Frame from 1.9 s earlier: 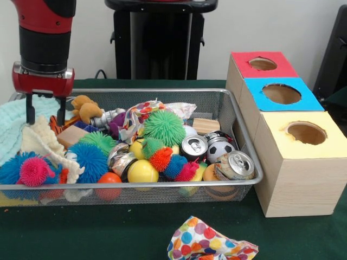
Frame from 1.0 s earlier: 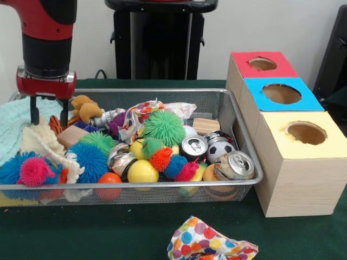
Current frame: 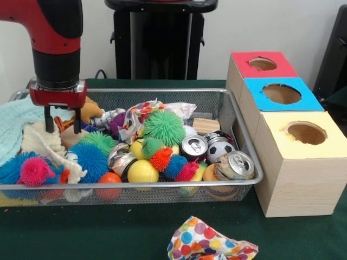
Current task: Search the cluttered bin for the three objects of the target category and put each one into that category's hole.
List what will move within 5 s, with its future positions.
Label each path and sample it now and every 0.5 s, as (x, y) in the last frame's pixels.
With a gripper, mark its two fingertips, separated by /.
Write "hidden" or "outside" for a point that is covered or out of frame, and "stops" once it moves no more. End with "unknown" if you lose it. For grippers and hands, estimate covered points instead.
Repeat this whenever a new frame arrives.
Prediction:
gripper: (71, 133)/(51, 133) (71, 139)/(51, 139) (57, 143)/(57, 143) (54, 145)/(54, 145) (68, 137)/(68, 137) (128, 129)/(128, 129) (132, 128)/(132, 128) (68, 121)/(68, 121) (36, 117)/(36, 117) (57, 121)/(38, 118) (57, 125)/(34, 121)

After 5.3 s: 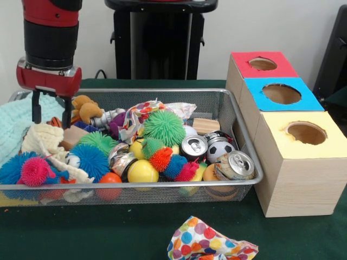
cream cloth: (50, 152) (50, 151) (50, 151) (53, 154) (56, 158) (57, 161) (64, 160) (79, 158) (89, 159) (92, 158) (108, 152)
multicolored spiky caterpillar toy: (44, 174) (44, 174) (44, 174) (45, 175) (46, 175) (46, 175) (46, 176) (47, 177) (49, 178) (51, 178) (56, 176)
large blue spiky ball: (24, 173) (24, 173) (24, 173) (25, 173) (25, 174) (24, 175) (27, 175) (35, 174) (40, 174) (42, 175) (43, 175)
blue spiky ball with eyes: (88, 164) (88, 164) (88, 164) (89, 164) (91, 164) (92, 165) (96, 165) (108, 166) (118, 167) (119, 168) (125, 169)
yellow tennis ball: (143, 174) (143, 174) (143, 174) (143, 174) (143, 175) (144, 175) (146, 176) (153, 176) (160, 175) stops
smooth orange ball: (108, 186) (108, 186) (109, 186) (110, 186) (111, 186) (112, 186) (115, 186) (125, 186) (134, 186) stops
gripper: (58, 127)/(36, 123) (48, 132)/(27, 129) (38, 140)/(19, 136) (51, 152)/(32, 149) (55, 165)/(36, 162) (49, 175)/(49, 175) (55, 171)/(55, 171) (95, 155)/(95, 155) (97, 155)/(97, 155) (101, 155)/(101, 155) (125, 141)/(125, 141)

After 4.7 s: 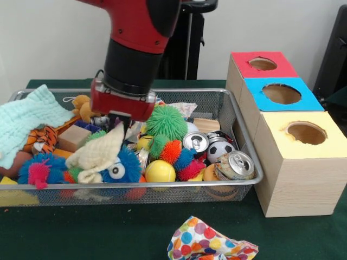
cream cloth: (97, 156) (115, 149) (115, 144) (111, 141) (106, 161) (88, 183) (94, 204) (108, 224) (121, 240) stops
blue spiky ball with eyes: (121, 168) (128, 170) (124, 171) (120, 171) (112, 171) (104, 172) stops
gripper: (108, 150)/(108, 150) (134, 135)/(134, 135) (136, 121)/(136, 121) (126, 115)/(126, 115) (122, 133)/(122, 133) (89, 153)/(89, 153) (87, 175)/(87, 175) (116, 187)/(91, 182) (124, 191)/(95, 186) (120, 191)/(91, 187) (125, 171)/(98, 166)

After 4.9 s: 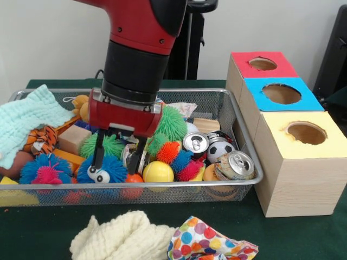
gripper: (123, 177)/(96, 172) (123, 158)/(96, 153) (87, 147)/(60, 141) (69, 143)/(44, 137) (78, 147)/(51, 141) (79, 149)/(53, 142) (90, 150)/(63, 144) (71, 147)/(44, 141) (39, 135)/(15, 127) (50, 137)/(25, 130) (48, 144)/(24, 136)

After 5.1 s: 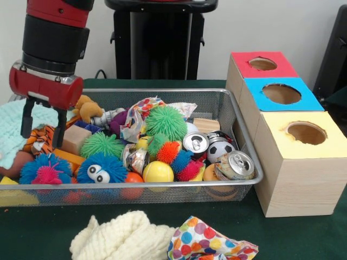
multicolored spiky caterpillar toy: (56, 180) (56, 181) (56, 184) (55, 190) (55, 188) (55, 188) (81, 171) (90, 158) (83, 158) (110, 149) (136, 125)
large blue spiky ball: (46, 175) (46, 175) (45, 176) (44, 178) (46, 179) (46, 179) (61, 171) (77, 158) (65, 168) (79, 166) (100, 159)
blue spiky ball with eyes: (101, 172) (101, 172) (101, 172) (101, 172) (101, 172) (101, 172) (108, 173) (114, 172) (112, 173) stops
smooth orange ball: (131, 186) (131, 186) (131, 186) (131, 186) (131, 186) (131, 186) (133, 186) (138, 186) stops
gripper: (48, 144)/(24, 136) (49, 154)/(28, 147) (53, 183)/(32, 177) (52, 198)/(33, 192) (46, 198)/(43, 197) (43, 199)/(43, 199) (68, 178)/(67, 178) (85, 156)/(85, 156) (66, 156)/(66, 156) (93, 150)/(93, 150) (126, 130)/(126, 130)

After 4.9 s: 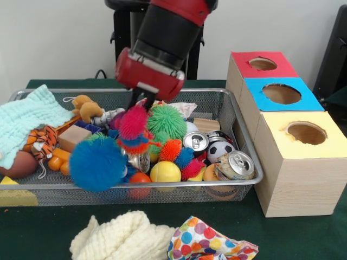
multicolored spiky caterpillar toy: (136, 131) (138, 105) (127, 93) (133, 98) (153, 104) (171, 108) (173, 104) (167, 99) (129, 124) (104, 142) (104, 142)
large blue spiky ball: (98, 164) (107, 141) (101, 129) (117, 133) (136, 139) (150, 143) (154, 138) (148, 134) (141, 148) (138, 159) (139, 159)
blue spiky ball with eyes: (113, 173) (108, 175) (107, 175) (107, 175) (107, 175) (107, 175) (107, 175) (107, 175) (104, 177) stops
gripper: (127, 129)/(127, 129) (132, 97)/(132, 97) (115, 83)/(114, 83) (120, 92)/(120, 92) (150, 107)/(150, 107) (163, 103)/(163, 103) (166, 97)/(165, 97) (157, 91)/(157, 91) (165, 95)/(146, 79) (163, 94)/(144, 78) (75, 122)/(49, 109)

